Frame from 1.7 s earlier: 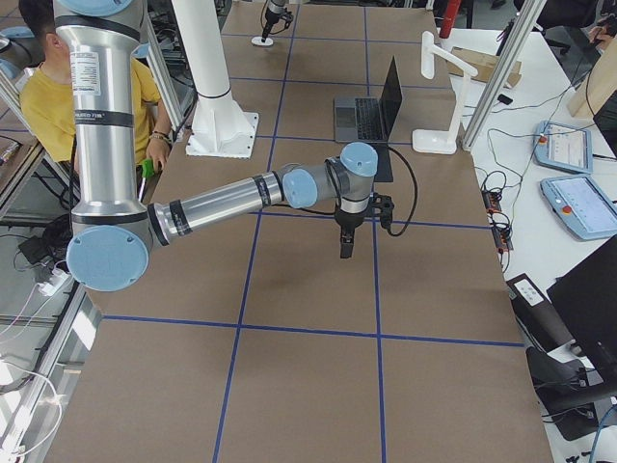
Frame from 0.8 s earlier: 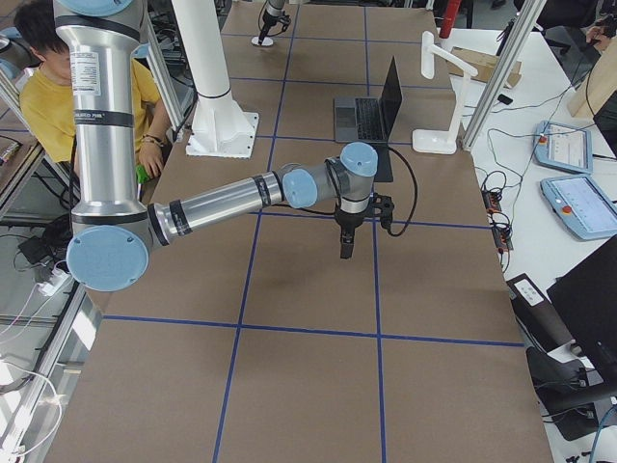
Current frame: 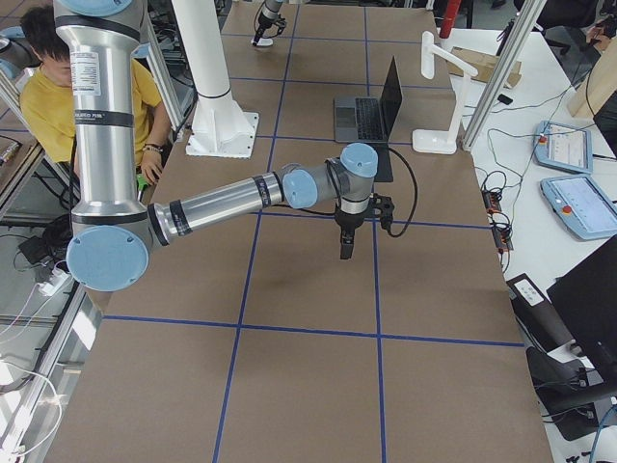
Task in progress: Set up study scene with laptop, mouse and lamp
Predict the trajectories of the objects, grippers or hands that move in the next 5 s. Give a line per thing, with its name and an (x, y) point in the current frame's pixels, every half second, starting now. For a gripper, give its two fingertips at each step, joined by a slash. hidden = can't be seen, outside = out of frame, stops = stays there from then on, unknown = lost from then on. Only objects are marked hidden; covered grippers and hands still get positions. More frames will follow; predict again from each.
white computer mouse: (262, 41) (262, 41) (261, 41) (260, 40) (259, 38) (265, 43) (279, 55) (300, 69) (321, 89) (343, 110) (361, 127)
robot's left gripper: (258, 39)/(253, 47) (257, 39)/(253, 46) (257, 39)/(253, 46) (256, 39)/(252, 45) (250, 35)/(248, 40) (256, 42)/(254, 46) (271, 57)/(270, 62) (291, 70)/(291, 75) (314, 89)/(314, 95) (336, 112)/(338, 120) (353, 129)/(354, 138)

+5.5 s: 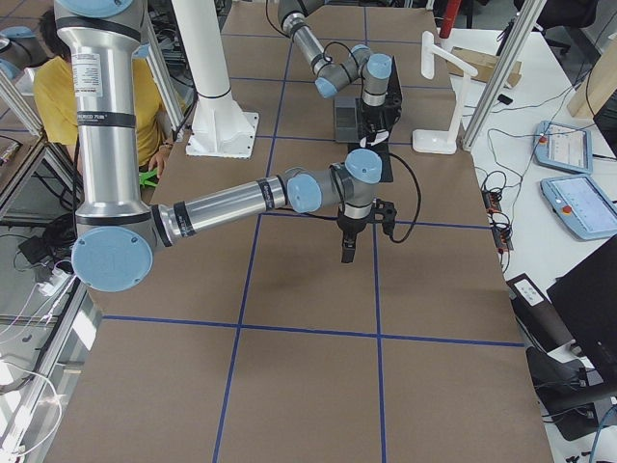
white computer mouse: (374, 138) (379, 151) stops
robot's left gripper: (364, 139)/(366, 148) (366, 141)/(369, 152) (365, 137)/(367, 151) (362, 107)/(362, 118) (370, 50)/(366, 60) (370, 6)/(364, 14) outside outside outside stops
robot's right gripper: (346, 236)/(345, 261) (346, 235)/(346, 261) (346, 236)/(346, 262) (349, 248)/(350, 274) (342, 265)/(345, 294) (321, 286)/(323, 319) (316, 294)/(316, 327) (320, 295)/(319, 329) (332, 290)/(330, 324) stops

